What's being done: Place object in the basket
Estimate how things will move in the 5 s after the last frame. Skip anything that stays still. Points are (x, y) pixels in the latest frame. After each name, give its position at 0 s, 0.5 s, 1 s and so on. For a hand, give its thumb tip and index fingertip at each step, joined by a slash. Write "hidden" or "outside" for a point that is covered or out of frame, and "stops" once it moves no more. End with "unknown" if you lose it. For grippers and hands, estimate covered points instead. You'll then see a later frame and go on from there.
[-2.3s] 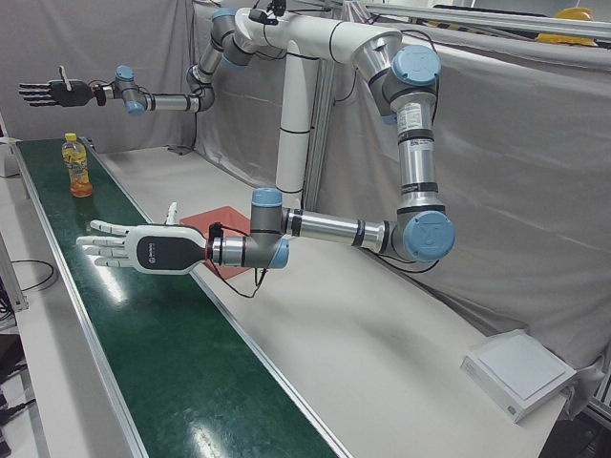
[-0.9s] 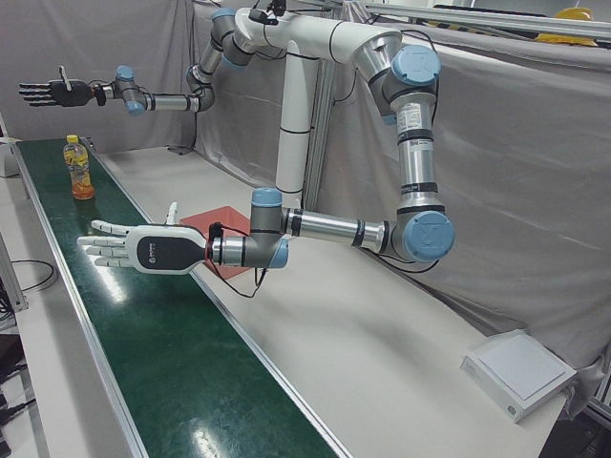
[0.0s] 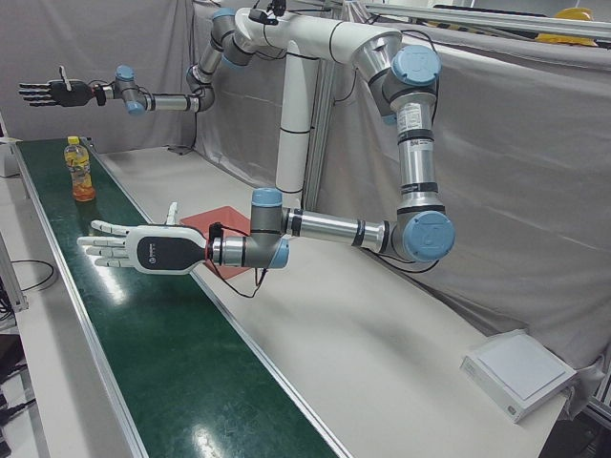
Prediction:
right robot hand: (175, 203)/(92, 224) (174, 201)/(92, 221) (174, 198)/(92, 217) (175, 193)/(91, 211) (176, 188)/(91, 204) (176, 190)/(91, 208) (176, 194)/(92, 213) (177, 197)/(93, 218) (177, 200)/(93, 222) stops

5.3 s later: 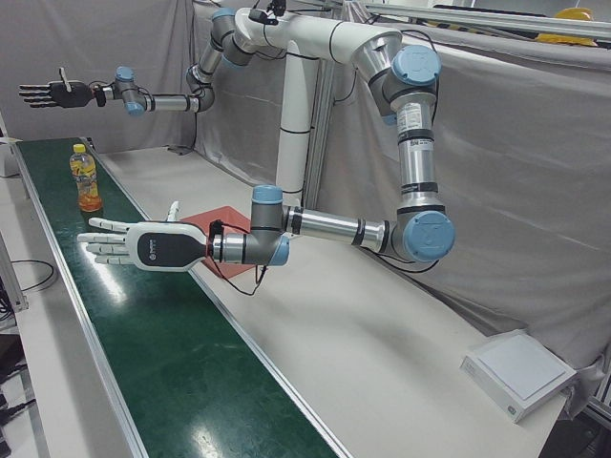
orange drink bottle with yellow cap: (85, 179) (86, 180) (86, 181) (87, 182) (88, 183) (88, 184) (89, 186) (89, 186) stops

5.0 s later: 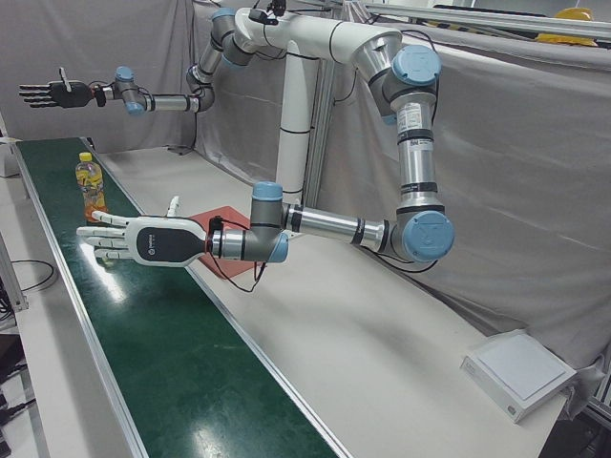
orange drink bottle with yellow cap: (92, 190) (92, 191) (92, 191) (93, 192) (93, 194) (94, 195) (95, 196) (96, 197) stops
right robot hand: (177, 198)/(93, 215) (177, 198)/(93, 216) (177, 199)/(93, 217) (177, 200)/(92, 219) (177, 203)/(92, 223) (174, 209)/(91, 229) stops

